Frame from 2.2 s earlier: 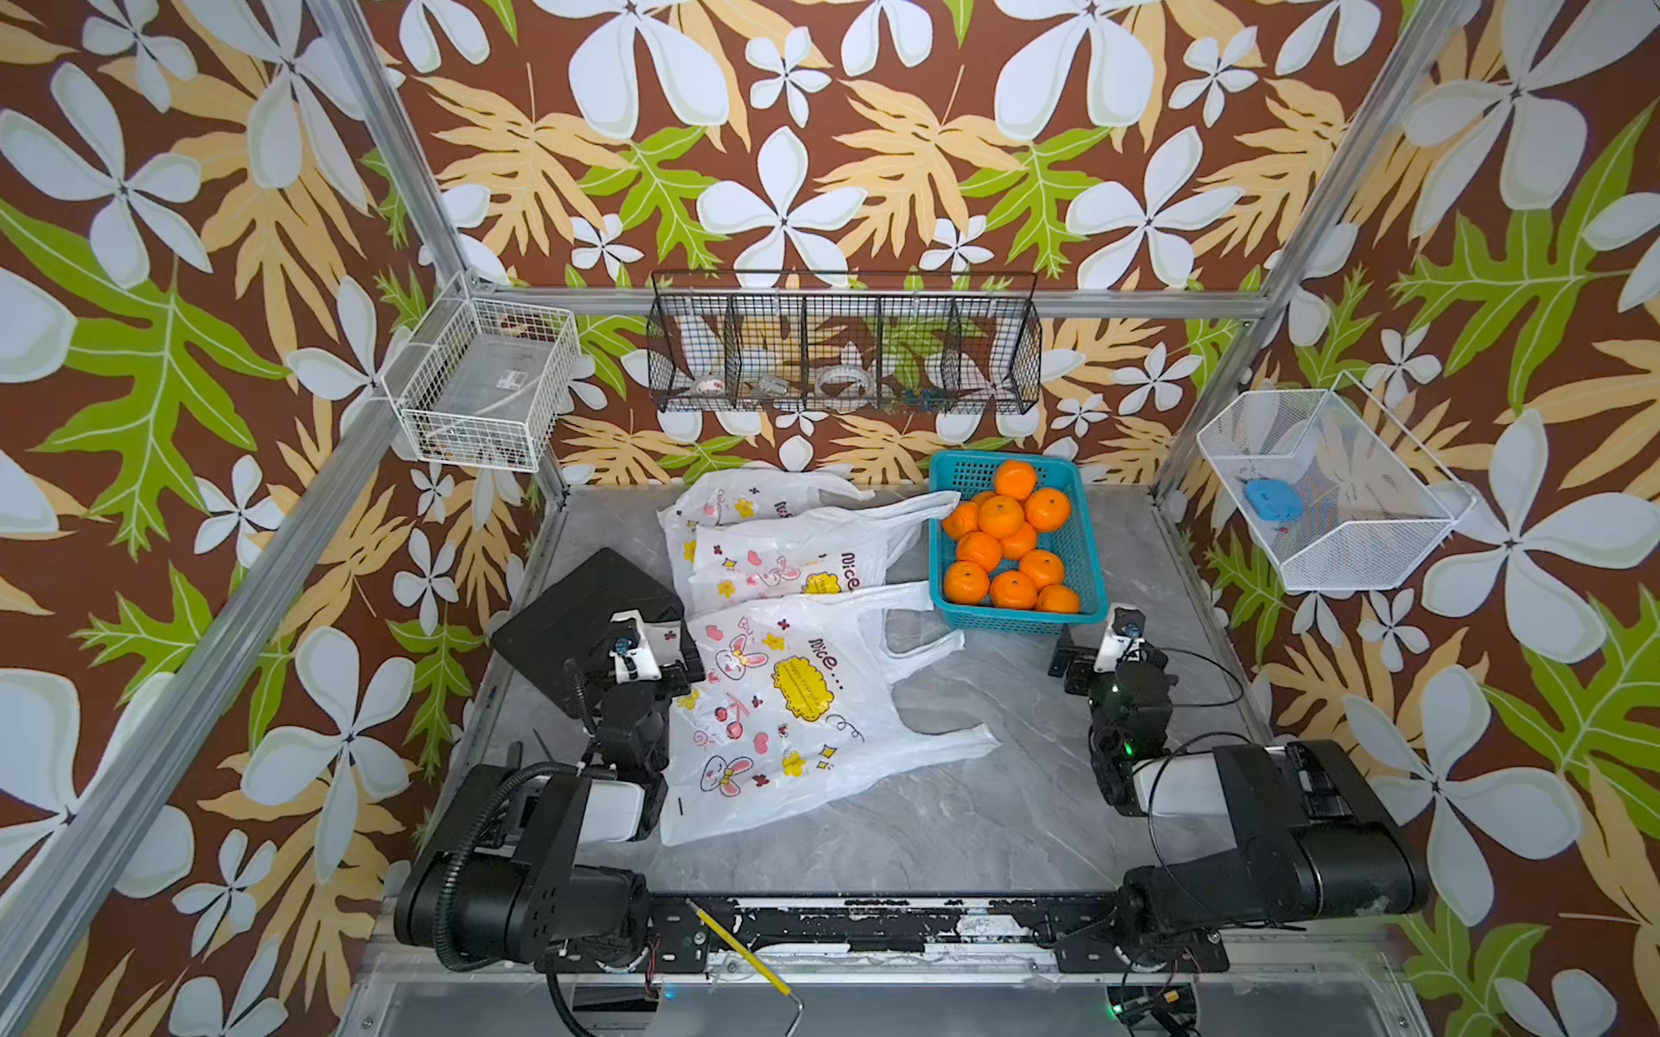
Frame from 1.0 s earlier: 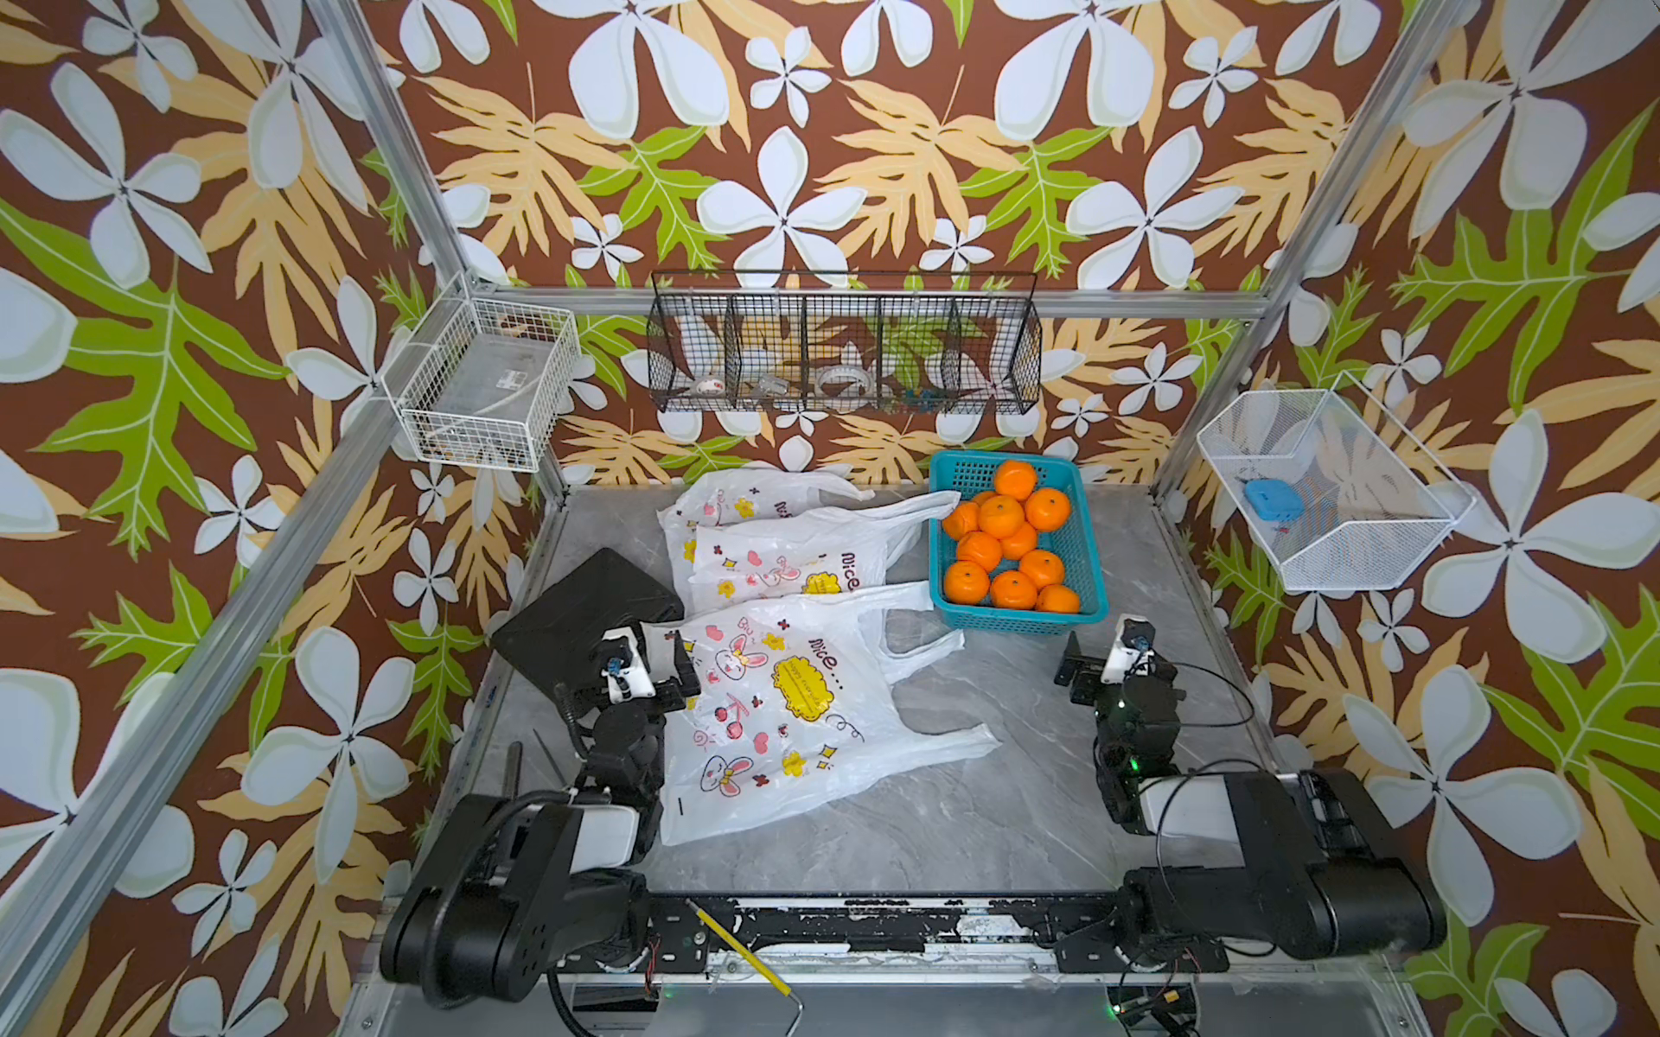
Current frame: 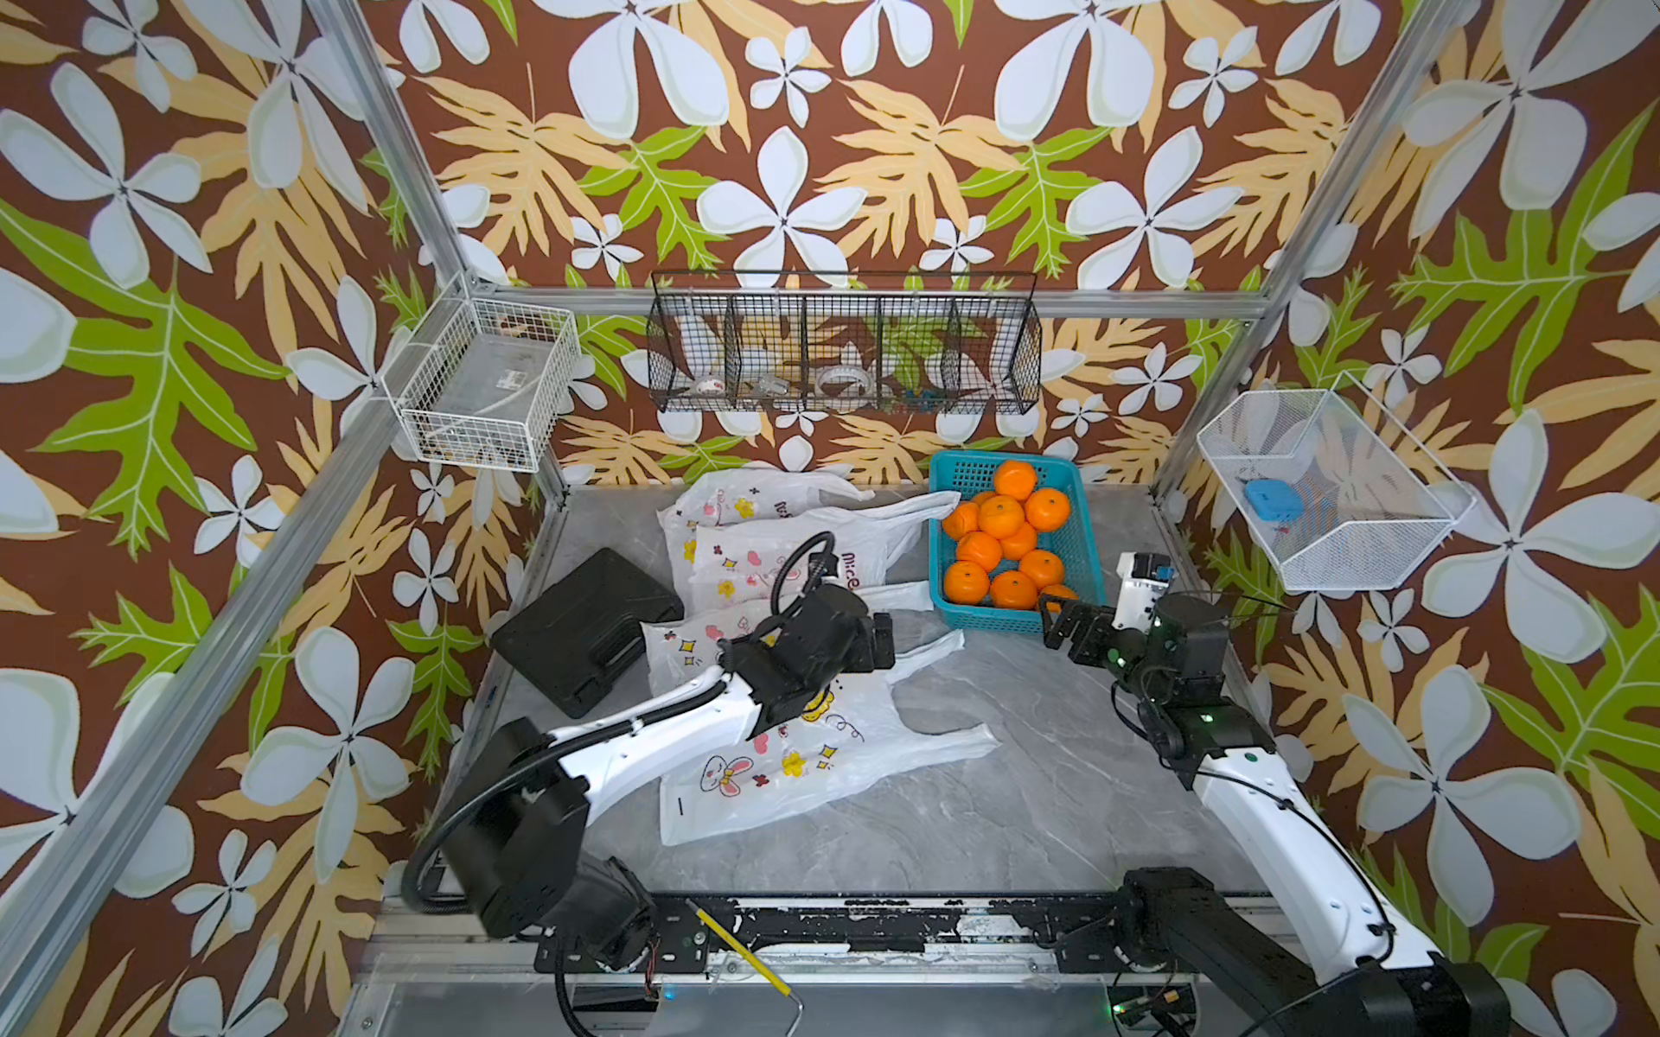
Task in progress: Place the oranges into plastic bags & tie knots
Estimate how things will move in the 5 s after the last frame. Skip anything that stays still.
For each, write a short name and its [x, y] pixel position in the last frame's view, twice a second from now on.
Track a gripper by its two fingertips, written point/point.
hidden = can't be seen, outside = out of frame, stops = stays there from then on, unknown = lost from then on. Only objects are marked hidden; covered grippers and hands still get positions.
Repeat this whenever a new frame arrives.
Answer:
white printed plastic bag: [791, 708] [791, 706] [791, 704] [791, 703] [794, 688] [796, 673] [799, 658] [807, 648] [814, 653] stops
teal plastic basket: [1014, 539] [1014, 539] [1014, 539] [1014, 539] [1028, 552] [1042, 565] [1056, 578] [1105, 614] stops
orange: [978, 550] [978, 550] [978, 550] [978, 550] [989, 561] [1000, 572] [1012, 583] [1058, 617] [1058, 617] [1061, 614] [1034, 597]
orange: [999, 513] [999, 513] [999, 513] [999, 513] [1014, 526] [1030, 539] [1045, 552] [1095, 586] stops
orange: [962, 518] [962, 518] [962, 518] [962, 518] [978, 529] [993, 539] [1009, 550] [1050, 578] stops
orange: [1017, 539] [1017, 539] [1017, 539] [1017, 539] [1031, 552] [1046, 565] [1061, 578] [1108, 612] hidden hidden hidden
orange: [1014, 480] [1014, 480] [1014, 480] [1014, 480] [1033, 492] [1052, 504] [1071, 516] [1120, 547] stops
orange: [1045, 508] [1045, 508] [1045, 508] [1045, 508] [1063, 524] [1082, 539] [1100, 555] [1149, 591] hidden [1152, 591] hidden
orange: [1040, 568] [1040, 568] [1040, 568] [1040, 568] [1056, 582] [1071, 597] [1087, 612] hidden [1133, 653] [1133, 653] hidden
orange: [965, 581] [965, 581] [965, 581] [965, 581] [978, 594] [991, 607] [1004, 620] [1045, 653] stops
orange: [1014, 591] [1014, 591] [1014, 591] [1014, 591] [1026, 606] [1038, 620] [1050, 635] [1097, 674] stops
orange: [1056, 601] [1056, 601] [1056, 601] [1056, 601] [1069, 617] [1082, 633] [1095, 648] [1146, 690] stops
robot's left gripper: [823, 626]/[888, 625] [844, 669]/[907, 676] [837, 675]/[892, 683] [854, 667]/[856, 667] [829, 642]/[832, 642] [796, 612]/[799, 612] [788, 593]/[791, 593] [801, 587]/[804, 587] [813, 587]/[815, 586] [816, 588]/[818, 588] [825, 591]/[828, 591]
robot's right gripper: [1043, 598]/[1099, 609] [1043, 608]/[1100, 619] [1042, 609]/[1100, 620] [1042, 606]/[1099, 617] [1018, 580]/[1072, 589] [999, 579]/[1045, 592] [1036, 622]/[1086, 639] [1075, 624]/[1131, 645] [1047, 615]/[1096, 637] [1049, 616]/[1080, 631] [1033, 602]/[1061, 611]

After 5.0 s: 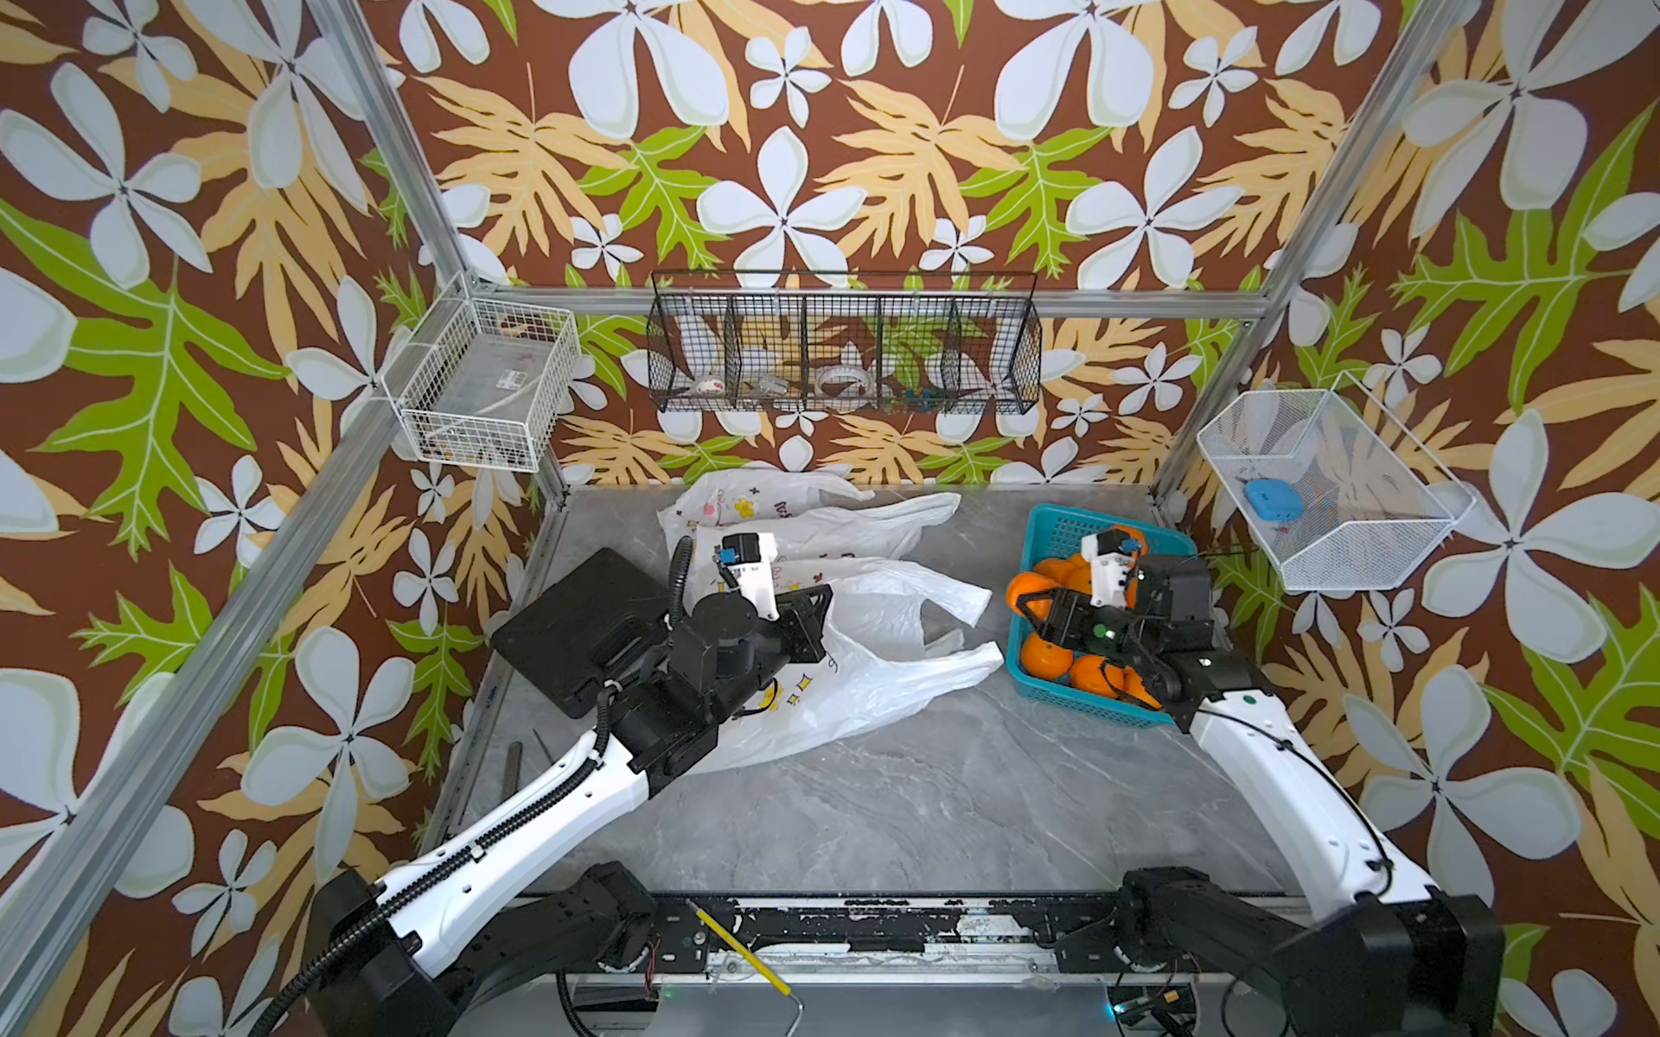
orange: [1032, 596] [897, 612] [908, 626] [922, 663] [896, 642] [885, 638] hidden hidden hidden hidden hidden
robot's right gripper: [1022, 602]/[1049, 609] [891, 620]/[912, 617] [903, 632]/[927, 627] [921, 684]/[945, 679] [921, 620]/[948, 608] [870, 663]/[896, 650] [847, 637]/[882, 623] [871, 630]/[914, 611] [1017, 583]/[1074, 584] [1073, 594]/[1134, 606] [1072, 590]/[1112, 598]

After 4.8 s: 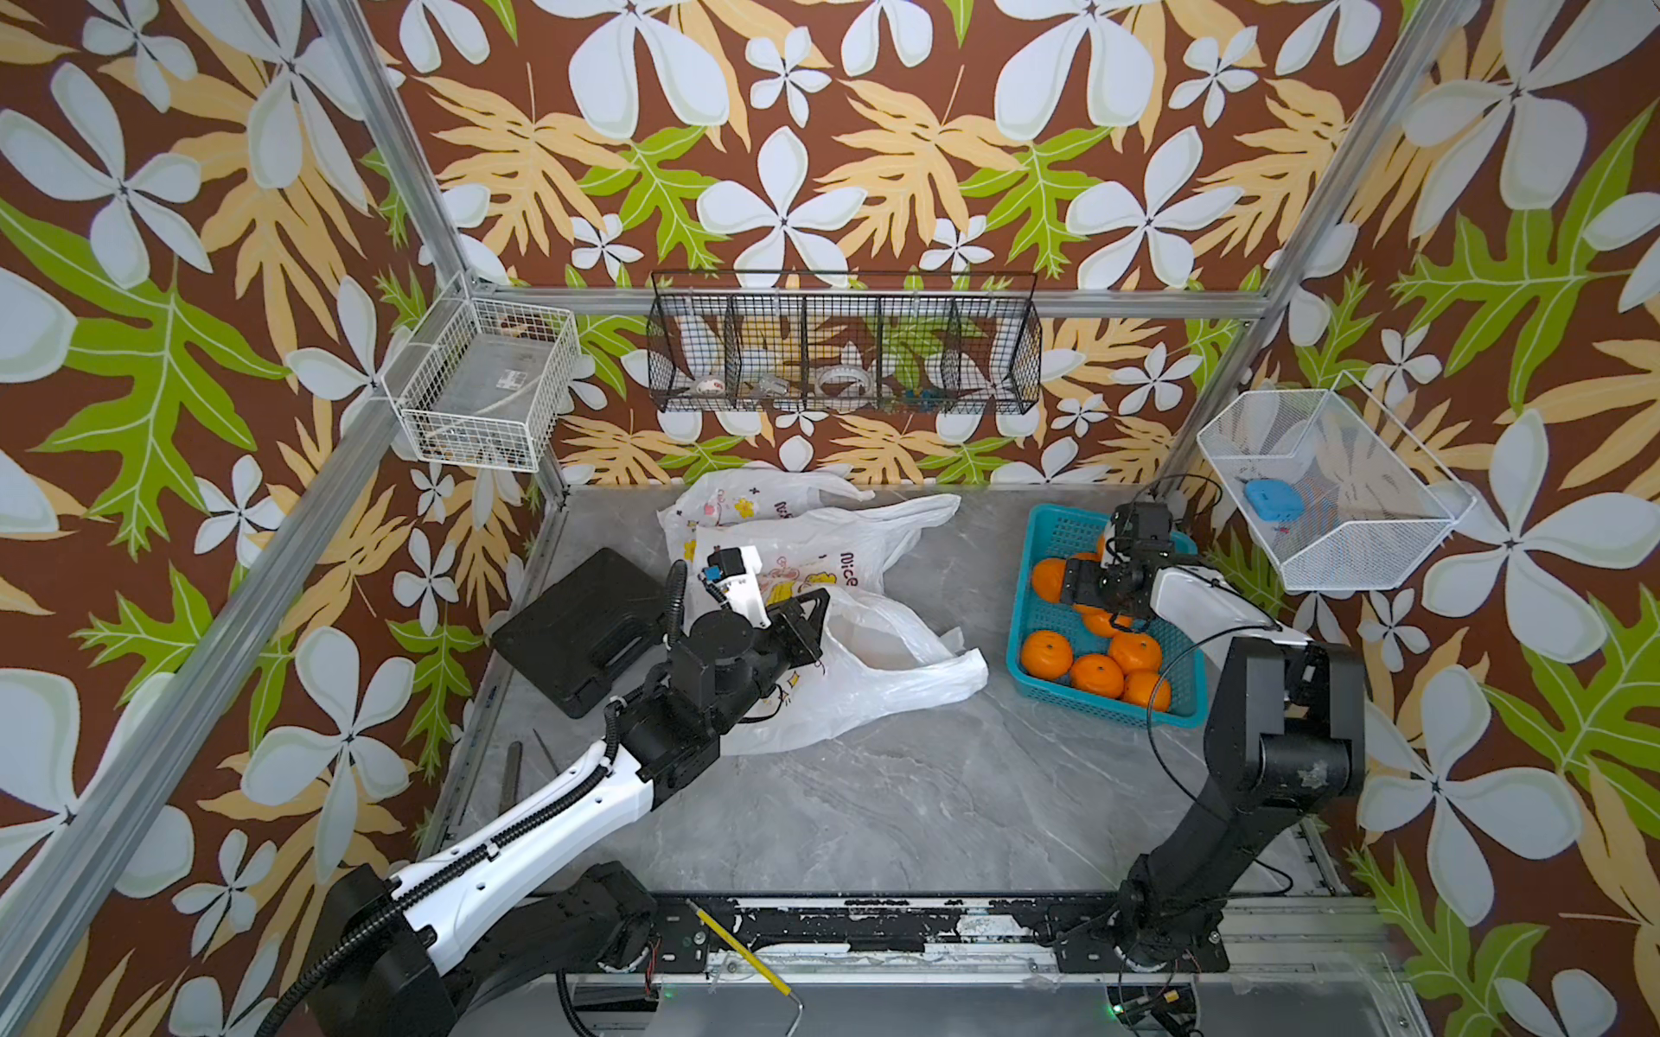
orange: [1089, 586] [1102, 588] [918, 620] [847, 646] [840, 669] [840, 671] stops
orange: [1053, 578] [1053, 578] hidden [1053, 578] [1053, 578] [1053, 578] [1053, 578] [1055, 580] [991, 602] [911, 630] [846, 661]
robot's right gripper: [1068, 588]/[1123, 599] [1077, 586]/[1117, 595] [899, 626]/[929, 616] [812, 655]/[845, 645] [907, 615]/[952, 606] [1053, 600]/[1113, 607] [1046, 581]/[1091, 583] [1036, 588]/[1067, 589] [1044, 594]/[1076, 594] [899, 662]/[922, 649] [818, 672]/[847, 657]

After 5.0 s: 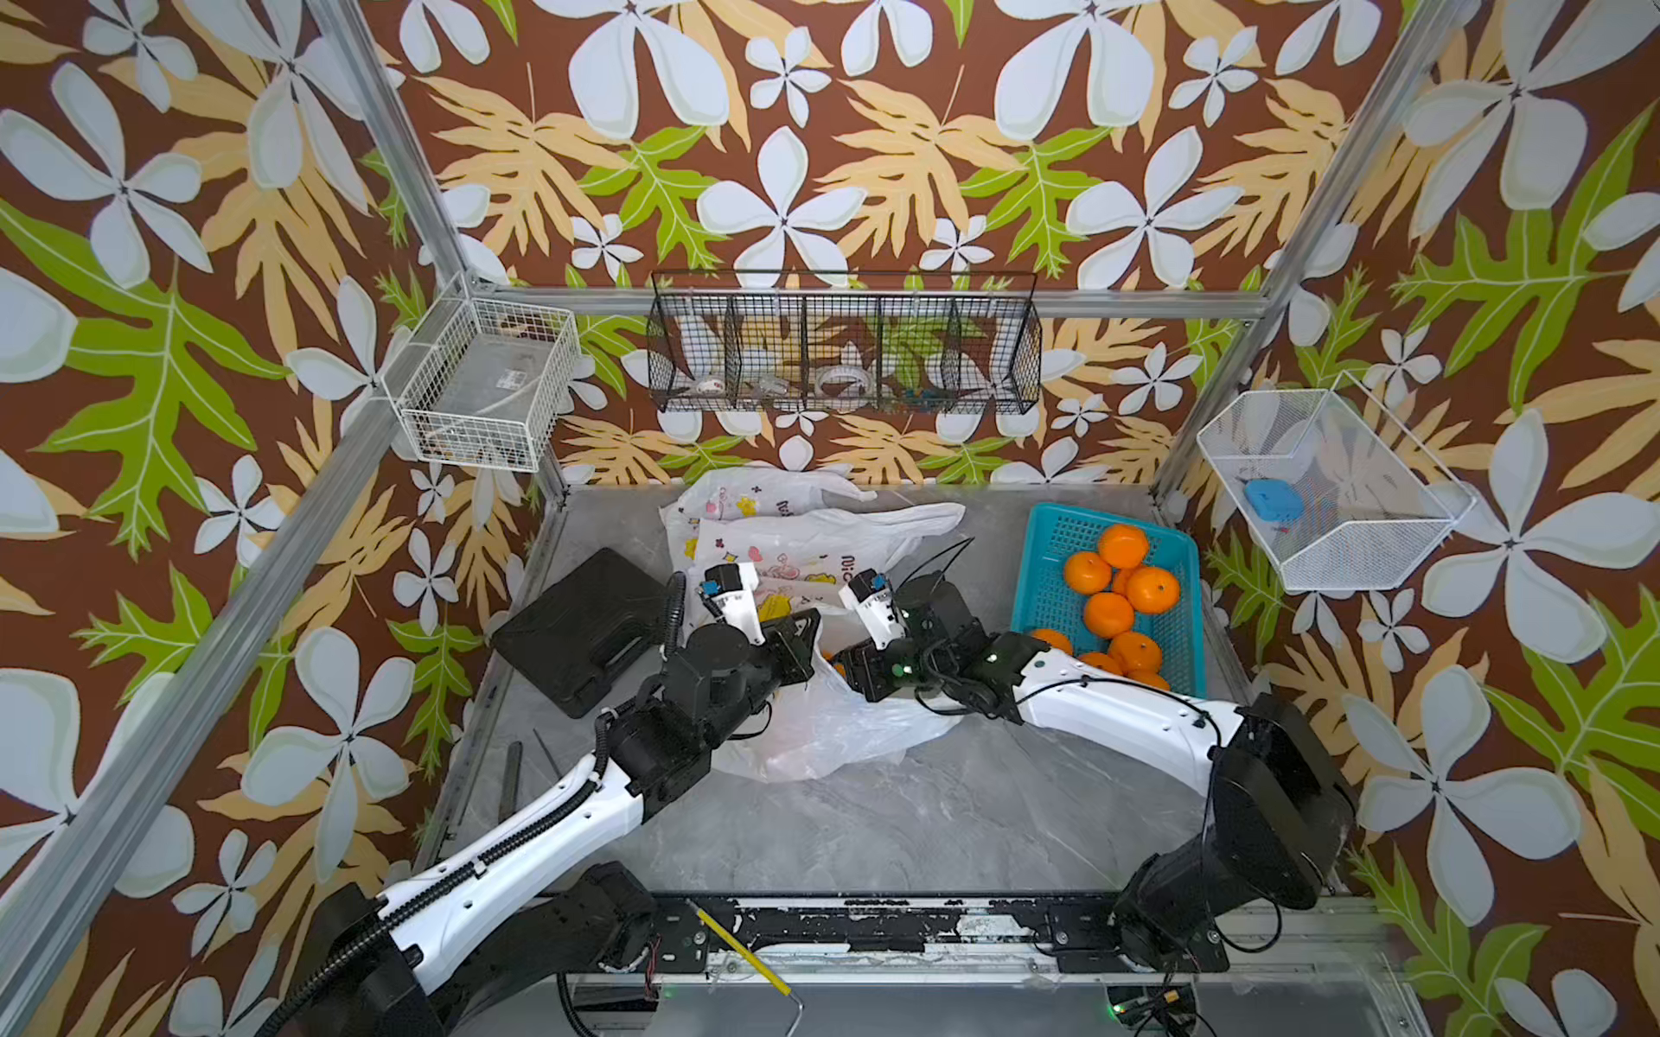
orange: [1108, 614] hidden hidden hidden [1103, 611] [1050, 601] [900, 626] [836, 647] [843, 679] hidden hidden
robot's right gripper: [818, 672]/[847, 657] [906, 624]/[948, 609] [1061, 605]/[1128, 612] [1075, 614]/[1137, 623] [1077, 611]/[1119, 618] [1041, 593]/[1079, 597] [870, 645]/[899, 631] [799, 661]/[831, 646] [871, 632]/[909, 612] [938, 672]/[969, 668] [947, 636]/[948, 636]

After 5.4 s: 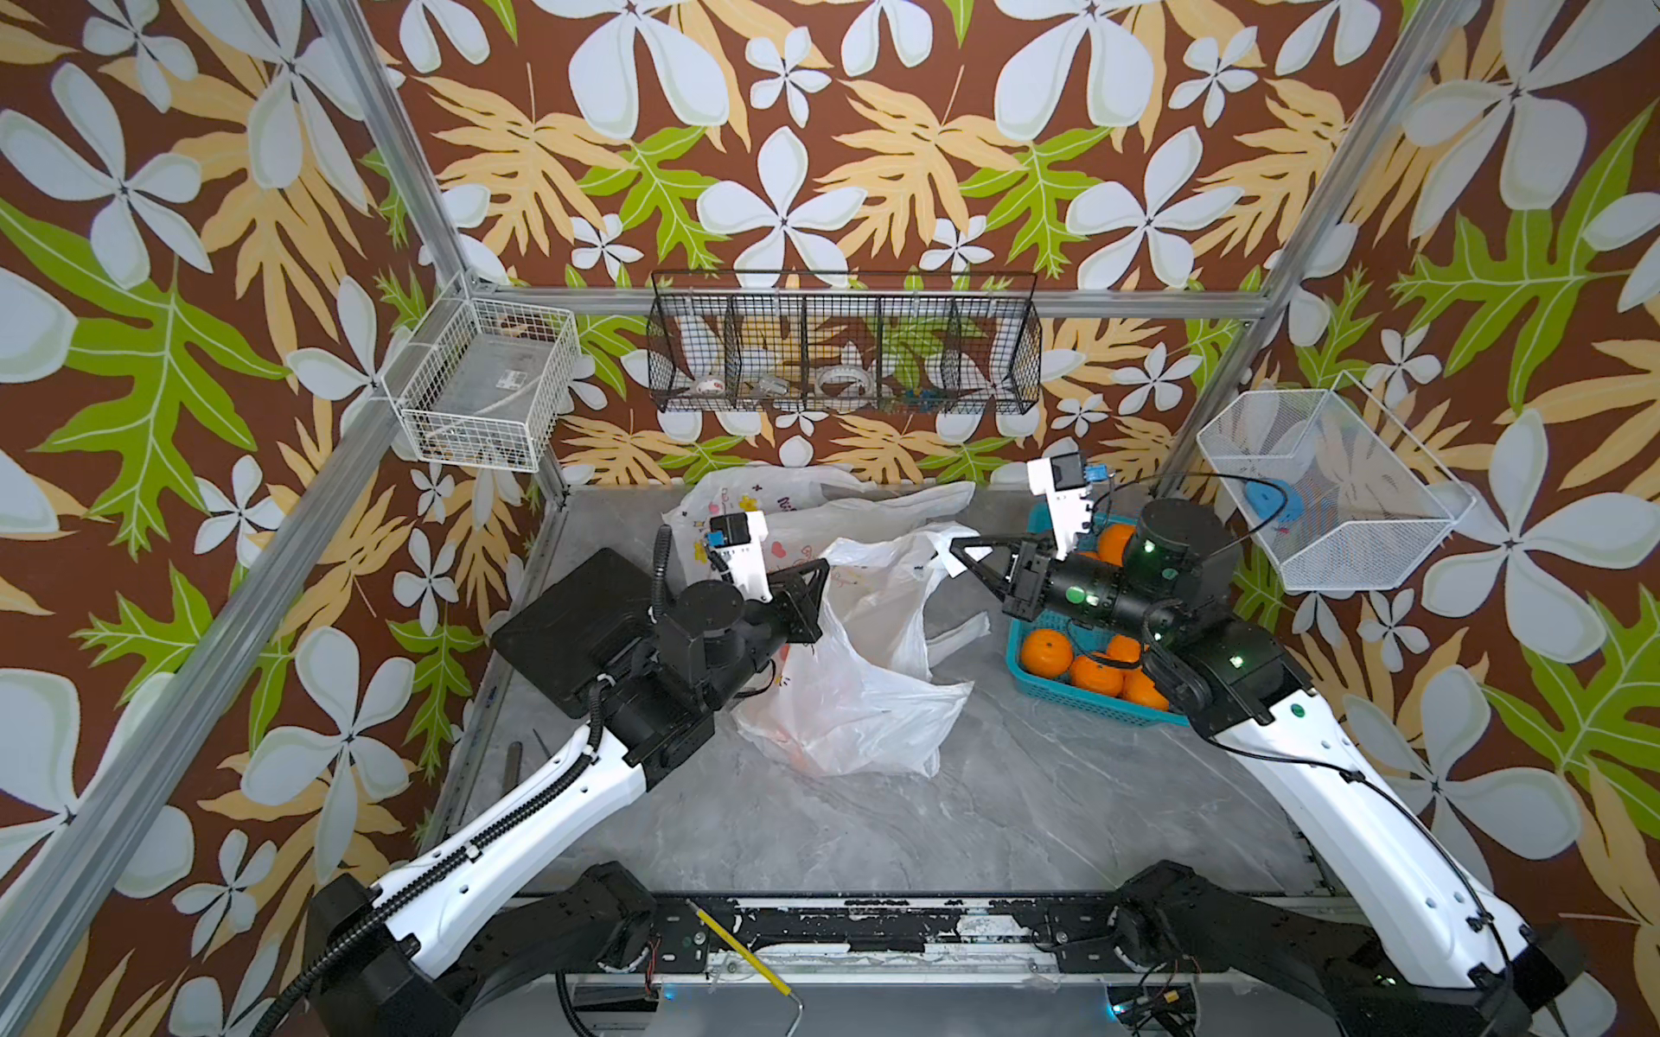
white printed plastic bag: [851, 664] [877, 651] [893, 641] [894, 637] [888, 632] [883, 636] [879, 650] [877, 659] stops
orange: [791, 744] [828, 739] [851, 736] hidden hidden hidden hidden [809, 762] stops
robot's left gripper: [822, 564]/[825, 564] [813, 545]/[849, 554] [956, 628]/[1018, 703] [993, 628]/[1064, 684] [1005, 648]/[1007, 650] [868, 572]/[872, 574] [808, 556]/[811, 558] [812, 568]/[814, 570] stops
robot's right gripper: [951, 546]/[952, 546] [938, 493]/[939, 492] [943, 488]/[944, 488] [943, 494]/[944, 494] [946, 491]/[947, 491] [982, 458]/[984, 458] [1003, 504]/[1011, 504] [1065, 543]/[1106, 528] [980, 637]/[1006, 577] [944, 609]/[966, 545] [920, 584]/[933, 537]

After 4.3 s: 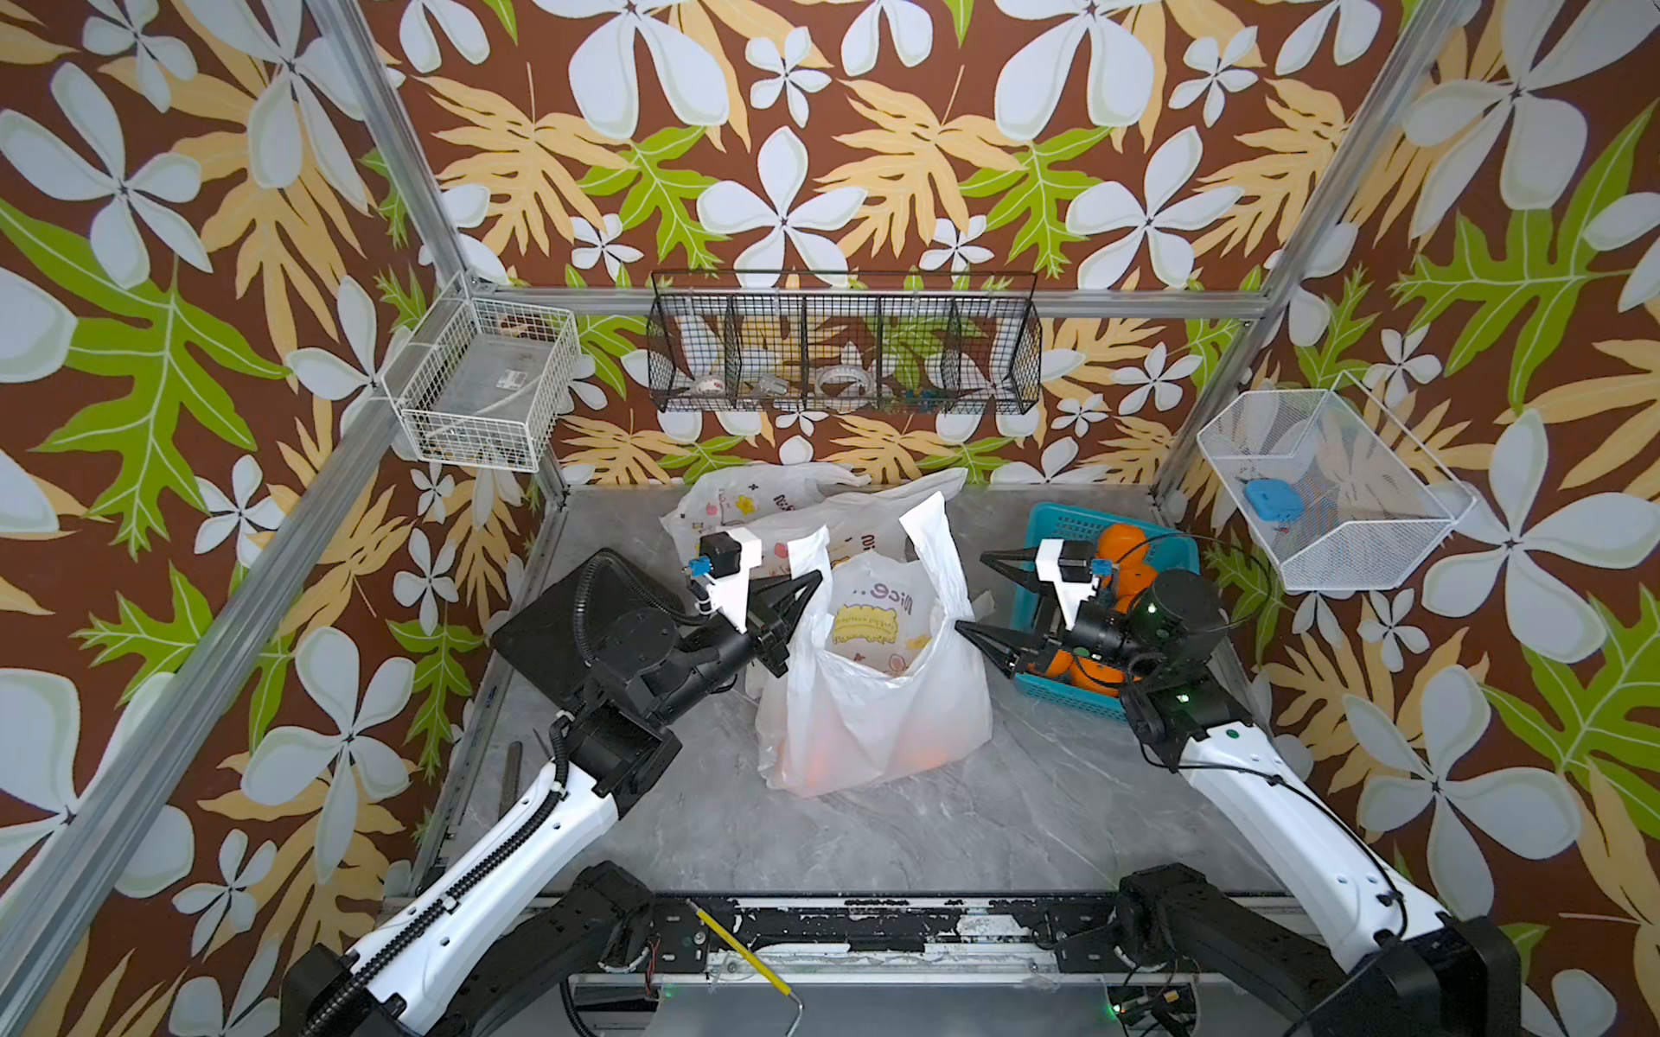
white printed plastic bag: [877, 664] [877, 664] [878, 670] [879, 679] [879, 679] [879, 679] [873, 701] stops
robot's left gripper: [815, 572]/[818, 574] [816, 572]/[819, 573] [829, 571]/[831, 573] [804, 593]/[847, 643] [831, 593]/[862, 638] [853, 603]/[854, 606] [833, 625]/[835, 627] [841, 645]/[843, 648] [844, 648]/[845, 651] [843, 646]/[846, 654] [849, 629]/[861, 665]
robot's right gripper: [957, 624]/[981, 559] [923, 591]/[942, 529] [931, 576]/[932, 575] [935, 594]/[936, 593] [936, 595]/[937, 594] [940, 602]/[940, 601] [906, 656]/[906, 654] [877, 662]/[876, 660] [860, 666]/[856, 644] [849, 659]/[849, 655] [852, 660]/[852, 658]

